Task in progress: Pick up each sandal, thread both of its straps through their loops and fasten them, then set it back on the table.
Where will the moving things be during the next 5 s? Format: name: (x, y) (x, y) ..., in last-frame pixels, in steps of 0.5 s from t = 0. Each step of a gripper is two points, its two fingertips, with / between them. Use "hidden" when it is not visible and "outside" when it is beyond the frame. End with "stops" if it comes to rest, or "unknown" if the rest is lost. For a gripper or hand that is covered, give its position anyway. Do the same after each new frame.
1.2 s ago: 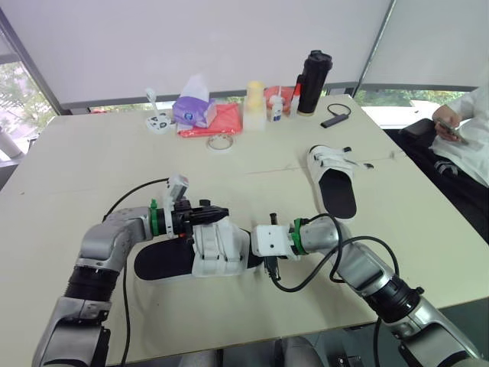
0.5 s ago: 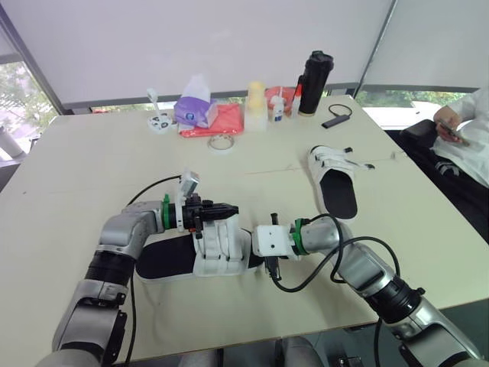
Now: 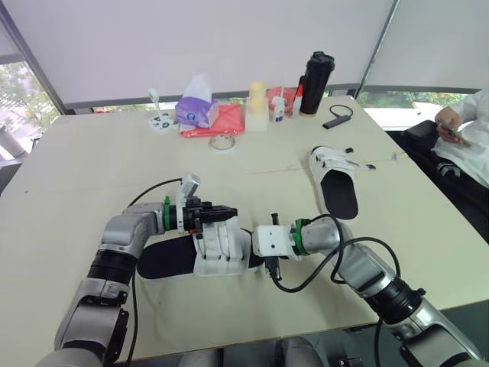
left gripper: (237, 209)/(237, 214) (234, 212)/(234, 216) (227, 222)/(226, 226) (226, 222)/(226, 226) (212, 204)/(218, 209) (197, 187)/(209, 192) (186, 209)/(196, 234) (183, 208)/(194, 239) (188, 202)/(199, 234) (189, 198)/(198, 234) (195, 205)/(197, 241)
right gripper: (243, 247)/(243, 251) (243, 247)/(243, 251) (241, 248)/(241, 252) (241, 248)/(241, 252) (241, 248)/(241, 252) (241, 248)/(241, 252) (249, 247)/(249, 251) (262, 248)/(262, 252) (263, 247)/(263, 250) (259, 245)/(259, 248) (259, 242)/(259, 246)

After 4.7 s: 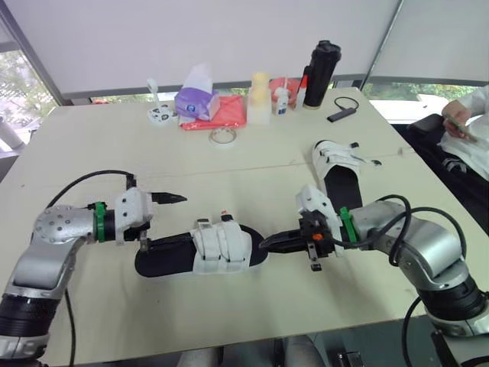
white sandal with black insole: (202, 250) (203, 249) (204, 248) (203, 248) (199, 236) (198, 206) (201, 188) (198, 184) stops
left gripper: (187, 199)/(194, 238) (201, 208)/(198, 243) (214, 217)/(206, 244) (226, 223)/(219, 239) (225, 209)/(222, 219) (209, 169)/(212, 179) (202, 155)/(206, 163) (197, 153)/(202, 161) (196, 150)/(203, 163) (196, 148)/(203, 164) (195, 150)/(207, 166)
right gripper: (259, 244)/(259, 247) (259, 242)/(259, 245) (258, 240)/(258, 244) (258, 240)/(258, 243) (257, 240)/(257, 243) (254, 239)/(254, 243) (251, 237)/(251, 241) (251, 237)/(251, 241) (273, 210)/(273, 213) (292, 193)/(292, 196) (294, 191)/(295, 195)

